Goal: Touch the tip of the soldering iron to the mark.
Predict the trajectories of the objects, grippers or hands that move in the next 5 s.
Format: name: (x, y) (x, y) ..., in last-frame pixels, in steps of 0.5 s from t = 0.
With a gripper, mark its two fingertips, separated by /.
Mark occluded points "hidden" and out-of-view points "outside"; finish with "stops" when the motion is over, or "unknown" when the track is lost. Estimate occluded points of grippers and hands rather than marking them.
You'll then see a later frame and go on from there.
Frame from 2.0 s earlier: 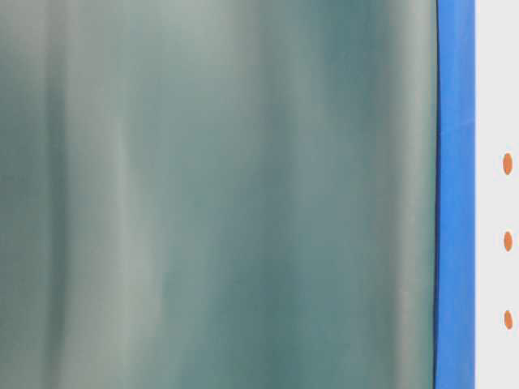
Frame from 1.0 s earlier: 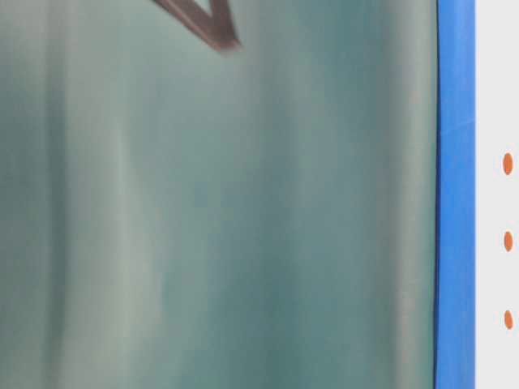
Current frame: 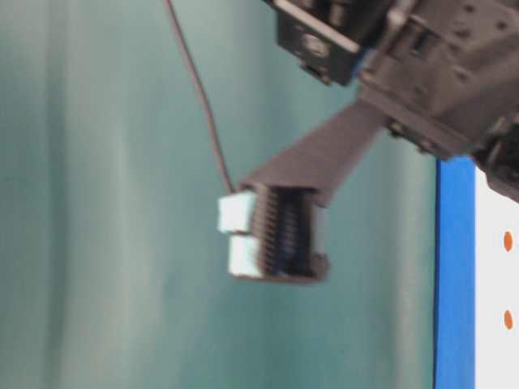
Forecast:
red-handled soldering iron: hidden hidden hidden hidden hidden hidden (401, 186) (373, 186) (369, 182) (389, 142) (394, 136)
black robot gripper: outside outside outside outside outside outside (425, 154)/(415, 152) (392, 160)/(385, 158) (385, 158)/(379, 156) (403, 115)/(396, 115) (407, 108)/(400, 108)

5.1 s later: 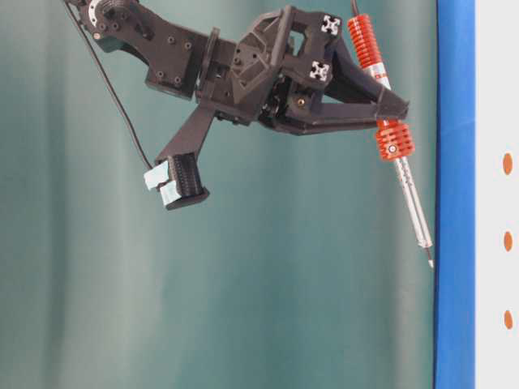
red-handled soldering iron: (393, 137) (392, 139) (408, 158) (450, 186) (474, 190) (473, 189) (473, 189) (420, 191) (352, 191) (354, 147) (383, 111)
black robot gripper: (406, 109)/(400, 109) (405, 112)/(399, 112) (421, 133)/(414, 132) (465, 160)/(458, 159) (490, 162)/(483, 161) (489, 162)/(483, 161) (489, 161)/(483, 160) (436, 165)/(429, 164) (367, 166)/(361, 165) (369, 120)/(362, 119) (396, 82)/(389, 82)

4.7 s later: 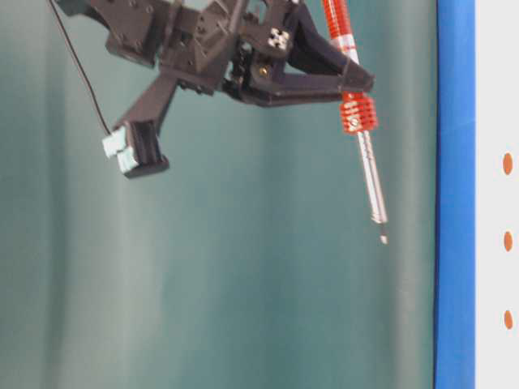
red-handled soldering iron: (358, 112) (402, 111) (444, 113) (462, 115) (466, 115) (470, 115) (421, 121) (340, 132) (329, 91) (354, 57) (410, 46)
black robot gripper: (372, 83)/(366, 83) (413, 81)/(407, 81) (457, 83)/(450, 84) (476, 84)/(470, 85) (481, 84)/(474, 85) (485, 84)/(478, 85) (436, 92)/(430, 92) (355, 105)/(349, 105) (344, 64)/(337, 64) (368, 28)/(362, 28) (424, 16)/(417, 17)

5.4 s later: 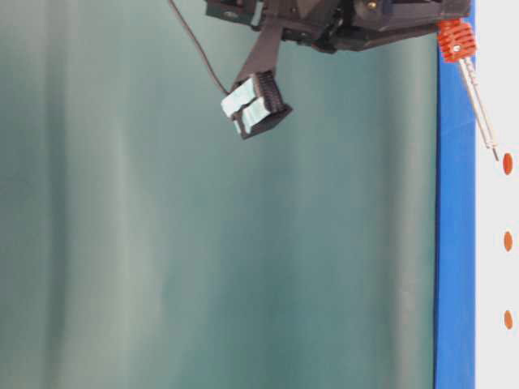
red-handled soldering iron: (456, 38) (461, 37) (467, 35) (469, 36) (433, 43) (341, 57) (328, 60) (374, 54) (419, 47) (458, 42) hidden
black robot gripper: (469, 7)/(462, 9) (475, 6)/(469, 7) (481, 4)/(475, 6) (483, 5)/(477, 7) (448, 13)/(441, 14) (355, 28)/(349, 28) (344, 31)/(337, 31) (396, 20)/(385, 20) (447, 9)/(434, 9) (491, 0)/(474, 0) outside

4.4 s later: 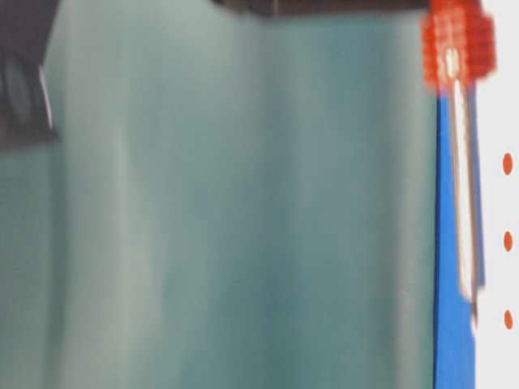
black robot gripper: (491, 0)/(474, 0) outside outside outside outside outside outside (506, 182)/(475, 179) (438, 193)/(429, 192) (353, 191)/(346, 190) (249, 78)/(242, 78)

